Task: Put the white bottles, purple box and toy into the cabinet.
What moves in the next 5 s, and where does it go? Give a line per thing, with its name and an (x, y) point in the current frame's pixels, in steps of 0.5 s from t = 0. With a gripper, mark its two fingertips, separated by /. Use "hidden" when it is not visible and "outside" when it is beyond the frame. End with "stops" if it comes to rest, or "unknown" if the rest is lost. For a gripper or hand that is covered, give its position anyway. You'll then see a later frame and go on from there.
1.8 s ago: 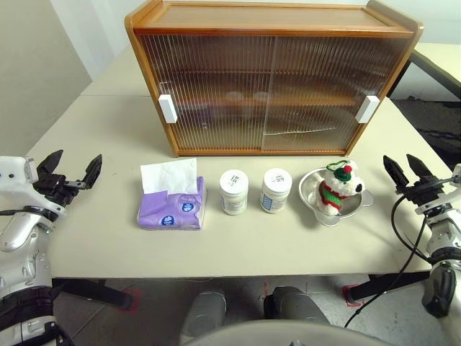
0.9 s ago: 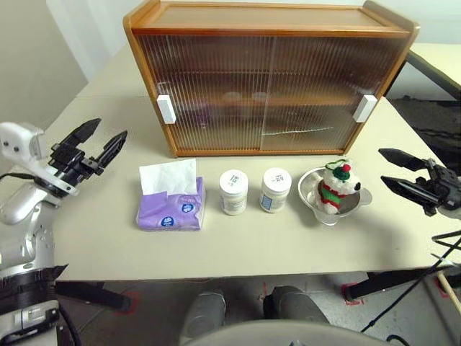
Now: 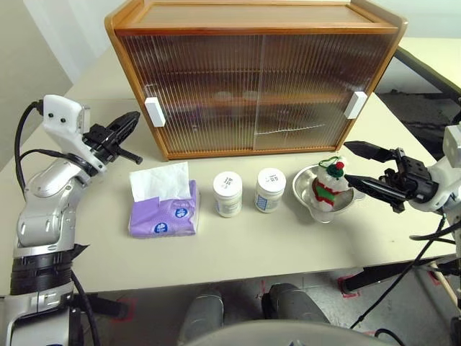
ribbed glass sliding door: (202, 93) (211, 93) (220, 92) (237, 92) (258, 92) (275, 91) (288, 91) (295, 90) (296, 91) (293, 92) (290, 93)
left gripper: (138, 112)/(140, 114) (150, 107)/(152, 109) (162, 102)/(165, 105) (182, 100)/(184, 103) (204, 100)/(206, 103) (222, 99)/(224, 101) (236, 96)/(238, 99) (238, 94)/(240, 97) (193, 104)/(209, 118) (144, 160)/(170, 178) (132, 202)/(153, 212)
right gripper: (344, 175)/(344, 143) (337, 174)/(337, 141) (331, 173)/(331, 138) (326, 172)/(326, 137) (330, 173)/(331, 138) (341, 176)/(344, 140) (346, 177)/(350, 141) (346, 176)/(349, 139) (339, 173)/(341, 137) (338, 176)/(336, 138) (337, 190)/(334, 148)

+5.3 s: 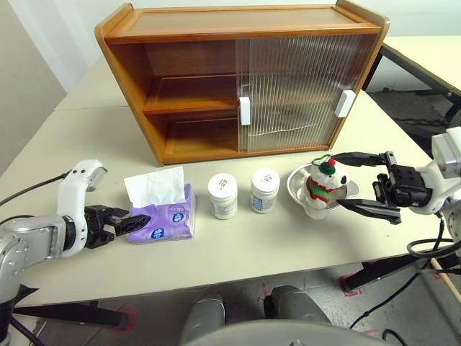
ribbed glass sliding door: (289, 93) (291, 94) (295, 95) (296, 95) (296, 95) (299, 95) (301, 94) (301, 94) (298, 94) (294, 94) (294, 94)
purple tissue pack: (161, 212) (169, 194) (181, 164) (182, 143) (187, 117) (185, 89) (183, 78) (189, 78) (199, 77) (204, 77) (205, 78)
left gripper: (134, 213)/(151, 218) (148, 196)/(153, 198) (154, 163)/(159, 165) (155, 143)/(159, 145) (158, 123)/(163, 125) (156, 101)/(160, 104) (157, 90)/(161, 93) (165, 89)/(169, 92) (175, 84)/(179, 87) (178, 76)/(184, 80) (176, 77)/(182, 86)
right gripper: (336, 201)/(331, 156) (334, 203)/(328, 158) (330, 204)/(322, 160) (327, 205)/(320, 161) (323, 170)/(322, 132) (318, 172)/(316, 133) (311, 168)/(311, 129) (307, 167)/(307, 128) (304, 170)/(304, 130) (303, 171)/(305, 130) (299, 174)/(300, 132)

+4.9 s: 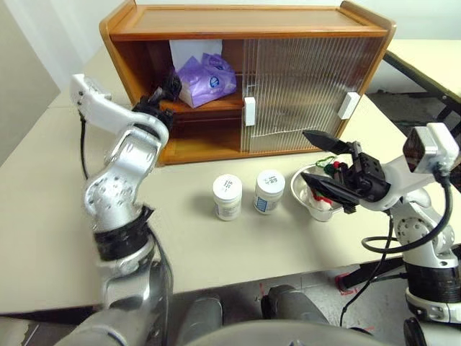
purple tissue pack: (205, 78) (206, 77) (208, 76) (206, 76) (207, 74) (211, 74) (216, 74) (220, 73) stops
left gripper: (171, 68)/(178, 79) (192, 110)/(197, 114) (197, 111)/(201, 112) (194, 96)/(198, 97) (191, 91)/(194, 92) (194, 86)/(198, 87) (200, 81)/(203, 83) (207, 81)/(210, 84) (213, 84)/(216, 87) (219, 87)/(222, 90) (209, 87)/(212, 89)
right gripper: (300, 173)/(302, 132) (294, 176)/(295, 134) (290, 164)/(300, 124) (279, 159)/(296, 121) (274, 161)/(291, 123) (274, 164)/(291, 125) (273, 167)/(291, 128) stops

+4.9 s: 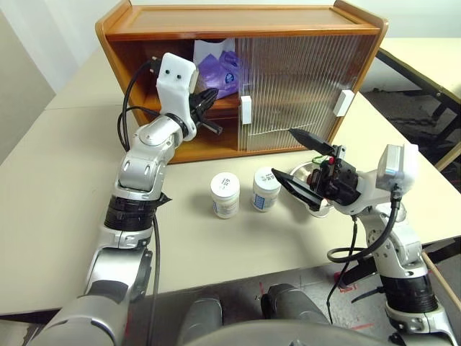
white bottle: (225, 195) (224, 196) (223, 197) (224, 196) (225, 195) (222, 194) (220, 192) (201, 172) (201, 139) (194, 134) (188, 131)
left gripper: (215, 88)/(219, 90) (188, 87)/(193, 91) (183, 105)/(197, 117) (196, 144)/(208, 167) (209, 184)/(218, 216) (214, 185)/(225, 215) (218, 187)/(229, 211) (198, 168)/(216, 184) (195, 140)/(216, 150) (187, 136)/(208, 142) (181, 134)/(202, 138)
right gripper: (271, 169)/(289, 129) (271, 170)/(288, 130) (274, 180)/(287, 140) (287, 209)/(290, 167) (300, 237)/(293, 194) (299, 242)/(293, 199) (296, 244)/(290, 202) (285, 240)/(282, 197) (271, 221)/(274, 181) (269, 218)/(275, 179) (267, 216)/(276, 178)

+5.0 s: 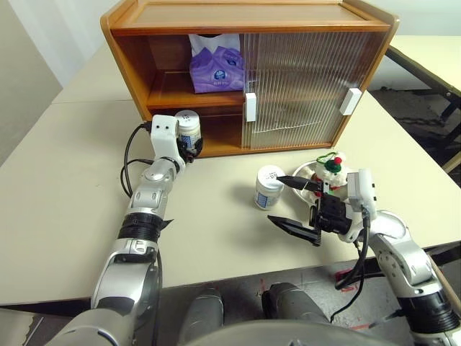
white bottle: (188, 131) (187, 130) (187, 128) (190, 127) (193, 127) (194, 127) (195, 127) (196, 126) (197, 126) (200, 126) (209, 124)
left gripper: (181, 134)/(202, 138) (179, 134)/(201, 138) (179, 131)/(200, 134) (175, 131)/(206, 135) (175, 136)/(209, 139) (186, 137)/(200, 138) (182, 137)/(189, 138) (174, 137)/(178, 138) (177, 127)/(181, 128) (183, 125)/(187, 126) (193, 124)/(197, 125)
right gripper: (267, 216)/(276, 178) (267, 205)/(282, 170) (268, 205)/(282, 171) (267, 204)/(281, 169) (264, 203)/(277, 168) (263, 206)/(275, 170) (262, 205)/(274, 169) (261, 204)/(273, 168) (261, 201)/(273, 166) stops

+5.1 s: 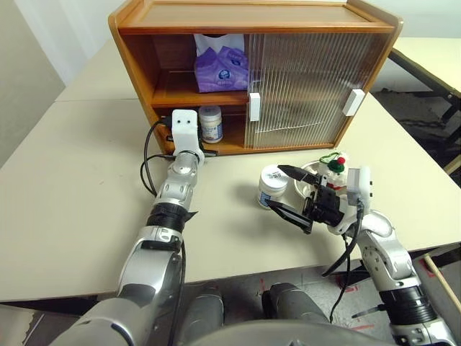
ribbed glass sliding door: (299, 90) (297, 90) (293, 90) (290, 90) (289, 89) (286, 89) (283, 89) (281, 90) (280, 91) (284, 91) (290, 91)
purple tissue pack: (223, 67) (221, 67) (217, 68) (213, 68) (212, 69) (208, 69) (205, 70) (203, 71) (203, 72) (207, 71) (213, 70)
white bottle: (211, 124) (221, 122) (222, 122) (223, 122) (224, 122) (222, 123) (220, 123) (219, 124) (218, 124) (221, 124) (227, 123)
white bottle: (272, 187) (272, 187) (269, 187) (267, 187) (266, 187) (264, 187) (261, 187) (263, 189) (258, 184) (231, 162) (207, 141)
left gripper: (195, 124)/(200, 125) (205, 121)/(210, 122) (204, 126)/(210, 126) (203, 130)/(211, 131) (195, 141)/(217, 146) (222, 161)/(240, 179) (249, 182)/(262, 211) (259, 188)/(270, 211) (255, 184)/(268, 203) (225, 163)/(241, 176) (200, 145)/(219, 153)
right gripper: (264, 200)/(277, 166) (267, 201)/(279, 168) (270, 199)/(284, 169) (274, 198)/(289, 169) (275, 198)/(291, 170) (272, 198)/(289, 169) (270, 197)/(287, 168) (274, 197)/(290, 167) (274, 198)/(290, 167) (271, 200)/(286, 169) (267, 202)/(280, 170)

